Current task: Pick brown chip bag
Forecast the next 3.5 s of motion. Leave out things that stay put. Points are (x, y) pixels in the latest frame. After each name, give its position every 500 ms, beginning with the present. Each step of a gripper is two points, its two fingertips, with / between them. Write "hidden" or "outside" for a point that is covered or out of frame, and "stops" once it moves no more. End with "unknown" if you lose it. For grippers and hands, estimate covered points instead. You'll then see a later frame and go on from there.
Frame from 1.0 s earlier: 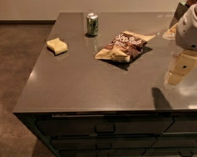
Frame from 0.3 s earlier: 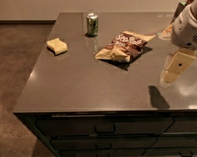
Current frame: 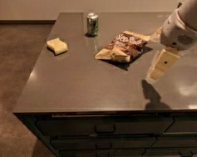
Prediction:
brown chip bag: (124, 47) (124, 47) (124, 47) (124, 47) (123, 47) (124, 45) (124, 43) (124, 41)
robot gripper: (150, 81)/(151, 39) (130, 75)/(139, 40) (113, 67)/(128, 39) (109, 66)/(124, 42) (111, 64)/(125, 45) (114, 58)/(124, 45) (117, 53)/(124, 44) (119, 49)/(124, 43)

